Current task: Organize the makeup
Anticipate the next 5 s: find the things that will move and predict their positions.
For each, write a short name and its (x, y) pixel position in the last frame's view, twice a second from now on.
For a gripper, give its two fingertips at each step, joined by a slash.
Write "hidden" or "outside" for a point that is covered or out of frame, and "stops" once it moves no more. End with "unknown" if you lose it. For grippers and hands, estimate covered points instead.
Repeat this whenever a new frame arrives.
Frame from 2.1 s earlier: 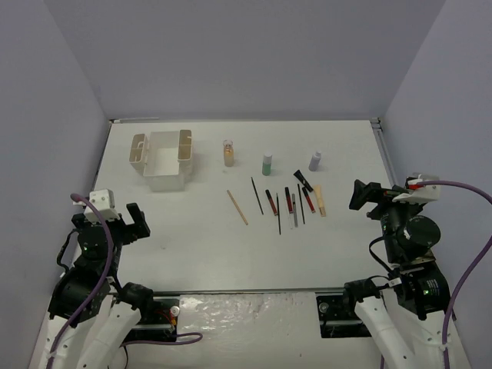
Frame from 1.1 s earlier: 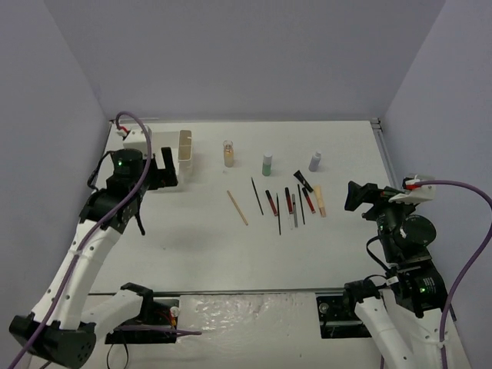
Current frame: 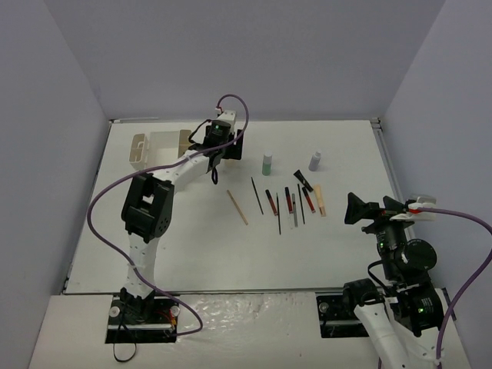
amber bottle with clear cap: hidden (228, 153) (228, 153) hidden (161, 121) (166, 140) (167, 149) (167, 149) hidden hidden (166, 149)
robot's left gripper: (222, 148)/(239, 151) (226, 149)/(236, 151) (226, 149)/(233, 150) (173, 96)/(182, 96) (158, 124)/(165, 123) (163, 139)/(170, 138) (162, 144)/(169, 143) (162, 146)/(171, 145) (156, 137)/(171, 135) (183, 111)/(202, 113) (248, 157)/(266, 167)

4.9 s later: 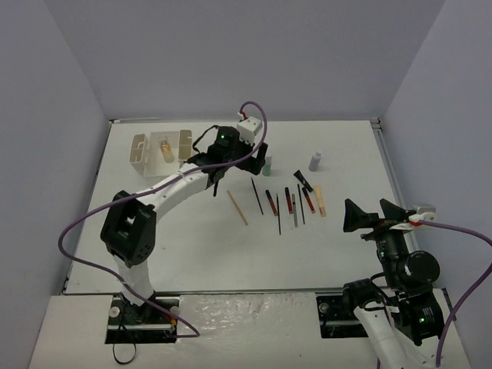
robot's left gripper: (244, 151)/(264, 161) (257, 159)/(274, 168) (263, 160)/(275, 166) (263, 160)/(268, 163) (190, 111)/(197, 112) (158, 150)/(164, 149) (166, 154)/(172, 154) (167, 158)/(172, 157) (164, 156)/(173, 155) (156, 158)/(176, 155) (141, 140)/(166, 135)
robot's right gripper: (348, 199)/(379, 198) (348, 199)/(378, 198) (347, 199)/(378, 198) (347, 199)/(378, 198) (348, 200)/(379, 199) (348, 200)/(379, 199) (346, 201)/(377, 199) (346, 201)/(376, 199) (346, 201)/(376, 199) (345, 200)/(375, 198) (320, 171)/(349, 172)

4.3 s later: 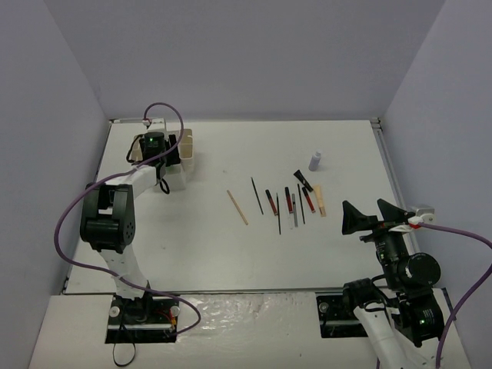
small lavender bottle: (315, 161) hidden hidden hidden hidden hidden hidden hidden hidden hidden (204, 204)
robot's left gripper: (161, 157)/(175, 155) (146, 144)/(170, 139) (140, 156)/(167, 151) (151, 202)/(177, 203) (144, 202)/(172, 202) (144, 202)/(172, 202) (140, 203)/(168, 202) (140, 203)/(168, 202) (144, 203)/(171, 203) (169, 187)/(196, 190) (188, 195)/(212, 200)
robot's right gripper: (345, 201)/(376, 199) (333, 183)/(362, 181) (310, 168)/(337, 172) (306, 161)/(324, 165) (311, 160)/(319, 161) (279, 155)/(285, 154) (201, 189)/(205, 184) (200, 207)/(204, 202) (199, 218)/(210, 200) (232, 201)/(253, 179) (267, 198)/(293, 182)

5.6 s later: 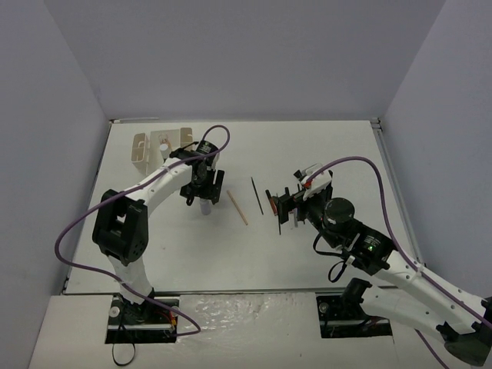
small lavender bottle: (204, 204) (204, 204) (204, 204) (179, 162) (162, 152) (164, 161) (165, 165) (164, 167) (164, 171) stops
robot's left gripper: (197, 201)/(214, 204) (200, 201)/(212, 203) (203, 202)/(209, 203) (181, 166)/(187, 166) (158, 149)/(165, 149) (165, 163)/(171, 162) (165, 166)/(171, 165) (163, 169)/(169, 168) (161, 171)/(172, 170) (158, 166)/(173, 164) (152, 144)/(172, 142)

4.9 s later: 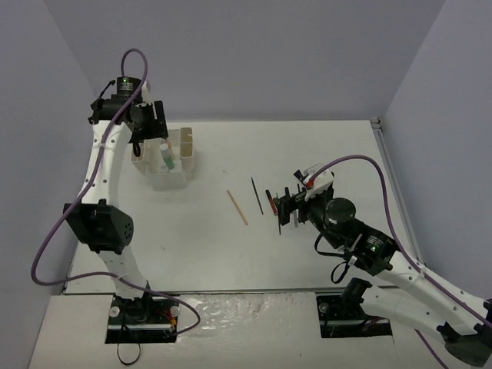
tan makeup stick: (238, 208) (238, 208) (238, 208) (238, 208) (233, 210) (209, 185) hidden hidden hidden hidden hidden
robot's left gripper: (148, 143)/(166, 140) (191, 185)/(213, 184) (222, 198)/(243, 193) (226, 203)/(241, 199) (229, 201)/(231, 201) (215, 194)/(215, 194) (145, 125)/(145, 125) (124, 110)/(124, 110) (123, 111)/(123, 111) (125, 114)/(125, 114) (130, 123)/(133, 122)
robot's right gripper: (275, 199)/(302, 184) (276, 201)/(304, 190) (282, 203)/(310, 194) (287, 205)/(315, 197) (289, 205)/(317, 197) (289, 205)/(318, 197) (289, 205)/(317, 197) (286, 208)/(313, 197) (284, 209)/(310, 198) stops

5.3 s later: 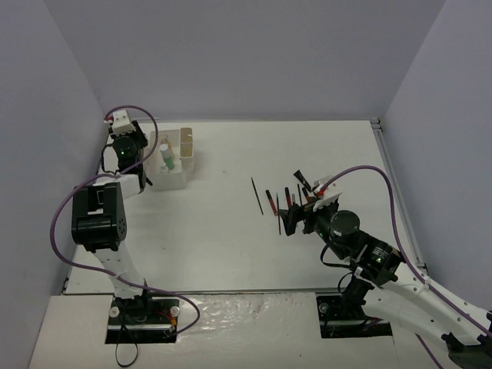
gray makeup pencil: (294, 211) hidden hidden hidden hidden hidden hidden hidden (246, 181) (235, 183) (235, 181)
robot's left gripper: (129, 129)/(136, 127) (105, 121)/(129, 111) (134, 163)/(162, 155) (159, 205)/(185, 202) (159, 204)/(185, 202) (159, 204)/(185, 202) (160, 205)/(186, 202) (176, 198)/(199, 193) (212, 175)/(229, 173) (228, 180)/(241, 179) (237, 177)/(238, 177)
robot's right gripper: (281, 210)/(307, 199) (267, 209)/(293, 199) (265, 209)/(287, 206) (282, 215)/(294, 215) (294, 214)/(300, 215) (296, 219)/(299, 219) (297, 218)/(297, 218) (279, 200)/(279, 200) (245, 197)/(246, 196) (240, 197)/(240, 197) (239, 196)/(240, 196)

